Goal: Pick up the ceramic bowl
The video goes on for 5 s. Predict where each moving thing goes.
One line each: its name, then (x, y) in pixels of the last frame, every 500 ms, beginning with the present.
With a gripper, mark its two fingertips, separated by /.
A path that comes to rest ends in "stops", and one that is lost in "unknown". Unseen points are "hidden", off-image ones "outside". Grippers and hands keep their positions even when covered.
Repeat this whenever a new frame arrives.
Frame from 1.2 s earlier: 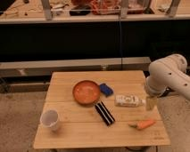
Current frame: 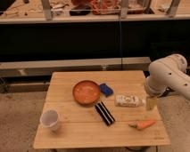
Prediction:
robot's right gripper: (147, 111)/(142, 89) (146, 110)/(140, 89) (138, 106)/(130, 85) (130, 105)/(121, 84) (125, 103)/(114, 83) (121, 100)/(108, 82) (118, 97)/(103, 81) (115, 96)/(98, 81) (112, 95)/(95, 82) (111, 93)/(93, 81) (109, 93)/(91, 83)

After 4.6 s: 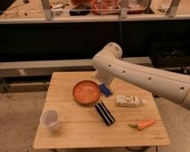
robot's right gripper: (111, 93)/(93, 81) (109, 93)/(91, 83) (107, 95)/(89, 86) (107, 97)/(89, 88) (106, 99)/(89, 91) (105, 101)/(89, 92) (104, 101)/(88, 93) (104, 101)/(88, 93) (103, 102)/(89, 94) (99, 100)/(93, 97) (96, 96)/(95, 96)

